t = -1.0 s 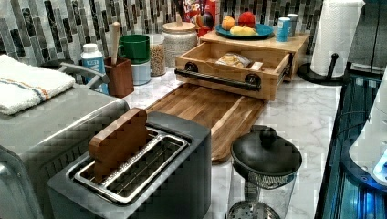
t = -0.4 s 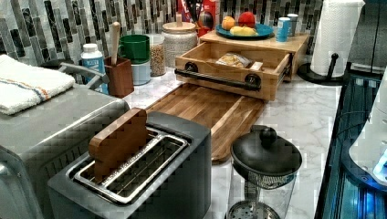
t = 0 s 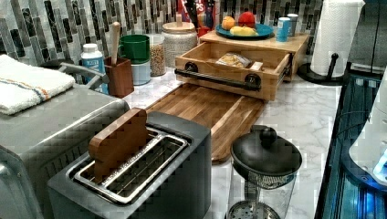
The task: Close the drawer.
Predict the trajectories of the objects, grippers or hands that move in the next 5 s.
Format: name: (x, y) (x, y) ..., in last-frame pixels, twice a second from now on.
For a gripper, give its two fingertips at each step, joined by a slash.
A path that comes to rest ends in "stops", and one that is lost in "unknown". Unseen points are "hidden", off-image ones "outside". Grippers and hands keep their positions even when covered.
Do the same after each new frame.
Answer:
wooden drawer with black bar handle: (233, 70) (233, 70) (233, 70) (233, 70) (233, 70) (234, 70) (235, 69) (236, 67) (238, 66) (241, 63) (246, 58)
black robot gripper: (196, 28)/(210, 23) (186, 40)/(209, 33) (190, 62)/(202, 56) (195, 79)/(198, 75) (200, 87)/(202, 85) (204, 83)/(206, 81) (207, 74)/(209, 73) (209, 73)/(211, 71) (212, 71)/(214, 69) (218, 67)/(220, 65) (230, 65)/(232, 63)

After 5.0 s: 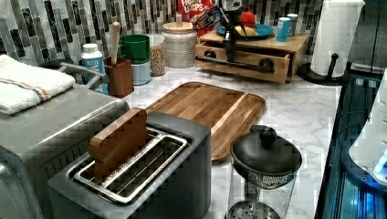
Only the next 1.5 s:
black robot gripper: (230, 65)/(232, 63) (243, 62)/(245, 60) (246, 60)/(248, 59) (247, 60)/(249, 59)

